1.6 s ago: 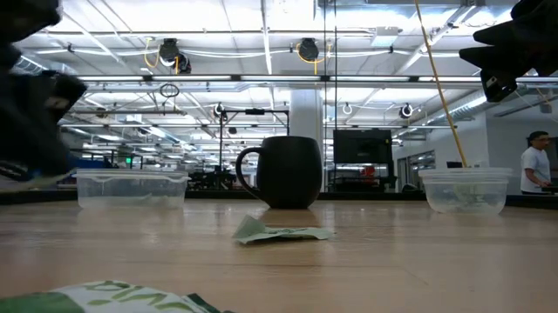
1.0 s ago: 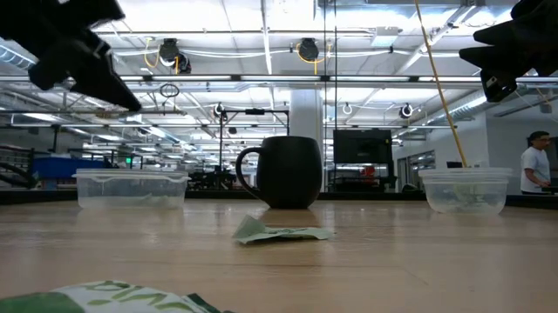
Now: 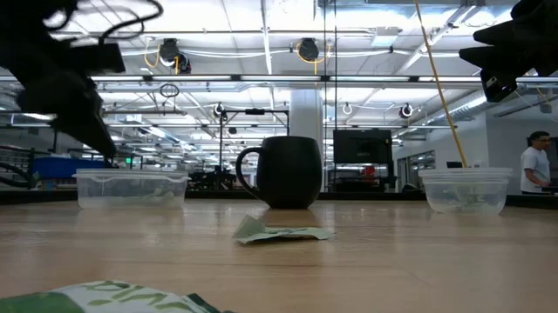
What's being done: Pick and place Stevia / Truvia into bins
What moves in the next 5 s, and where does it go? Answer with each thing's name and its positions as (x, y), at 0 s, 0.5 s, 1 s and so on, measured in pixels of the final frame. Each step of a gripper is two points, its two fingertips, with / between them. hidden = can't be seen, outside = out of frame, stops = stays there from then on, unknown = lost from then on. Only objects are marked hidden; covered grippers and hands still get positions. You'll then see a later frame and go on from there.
pale green sweetener packet: hidden hidden hidden hidden hidden hidden (69, 172) (115, 184) (106, 198) stops
robot's left gripper: (115, 153)/(114, 154) outside outside outside outside outside (92, 145)/(92, 145) (121, 150)/(122, 149) (105, 55)/(105, 55) (55, 32)/(53, 31) (21, 9)/(19, 7)
robot's right gripper: (470, 47)/(459, 60) (470, 47)/(459, 60) (470, 46)/(459, 60) (470, 47)/(459, 60) (470, 47)/(459, 60) (470, 47)/(459, 60) (470, 47)/(459, 60) (470, 47)/(459, 60) (470, 47)/(459, 60) (470, 46)/(459, 59) outside/(463, 11)

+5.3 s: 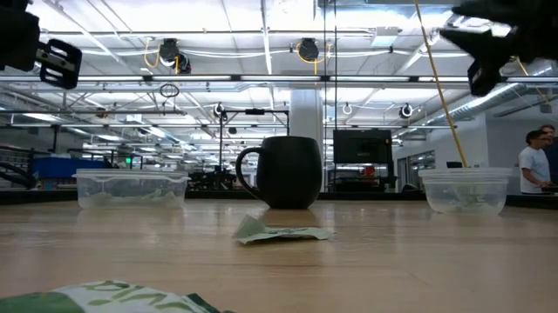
crumpled light green Stevia packet: (281, 231) (281, 231) (281, 231) (281, 231) (281, 231) (276, 229) (272, 226) (290, 206) (344, 135) (393, 147) (441, 159)
robot's left gripper: (29, 20)/(27, 19) (59, 33)/(59, 33) (86, 54)/(86, 54) (99, 67)/(92, 63) stops
robot's right gripper: (449, 31)/(440, 48) (387, 18)/(378, 35) (323, 49)/(312, 65) (261, 65)/(253, 84) (272, 163)/(265, 168) (281, 244)/(268, 235) (273, 244)/(269, 239) (270, 207)/(269, 207) (336, 132)/(336, 132) (402, 130)/(402, 130) (431, 163)/(431, 163)

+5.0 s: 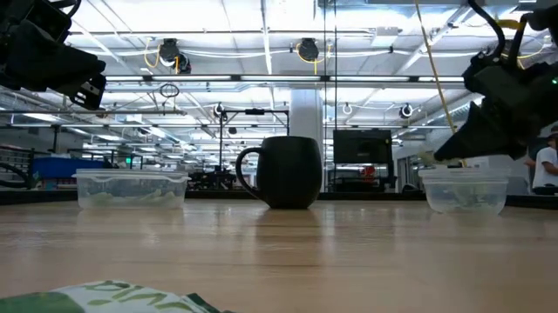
crumpled light green Stevia packet: (441, 159) (446, 178) (449, 188) stops
robot's left gripper: (100, 67)/(92, 62) (100, 67)/(92, 62) (100, 67)/(92, 62) (100, 67)/(92, 62) (100, 67)/(92, 62) (100, 67)/(92, 63) (100, 67)/(92, 62) (103, 67)/(96, 62) (109, 39)/(102, 33) outside (66, 34)/(45, 22)
robot's right gripper: (431, 163)/(431, 163) (436, 172)/(438, 175) (413, 96)/(411, 108) (402, 51)/(392, 66) (397, 38)/(393, 43) (452, 57)/(452, 57) (462, 34)/(462, 34) (451, 61)/(451, 61) (455, 46)/(455, 46) stops

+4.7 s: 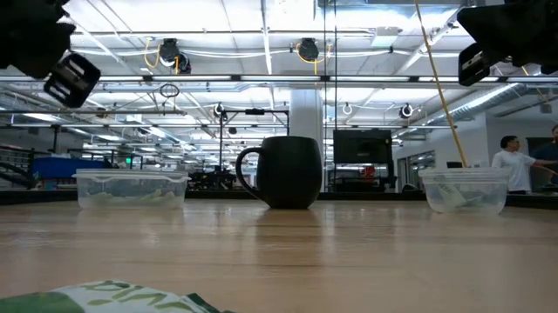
green and white Truvia packet: (112, 301) (112, 301) (112, 301) (112, 301) (167, 290) (198, 232) (208, 156) (175, 123) (145, 141) (133, 190) (131, 194)
robot's left gripper: (66, 22)/(53, 11) (83, 39)/(57, 25) (167, 83)/(52, 36) (143, 189)/(15, 184) (160, 245)/(62, 259) (175, 255)/(156, 259) (188, 161)/(182, 160) (171, 85)/(169, 85) (134, 140)/(135, 141) (135, 147)/(137, 147) (145, 81)/(133, 71)

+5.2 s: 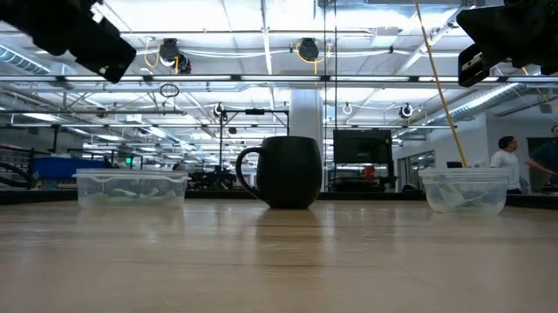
robot's left gripper: (133, 58)/(119, 47) (98, 56)/(82, 45) (87, 41)/(71, 31) (83, 61)/(67, 53) stops
robot's right gripper: (455, 47)/(454, 48) (455, 47)/(454, 48) (455, 47)/(454, 48) (455, 48)/(454, 48) (455, 48)/(454, 48) (461, 71)/(461, 71) (446, 104)/(446, 104) stops

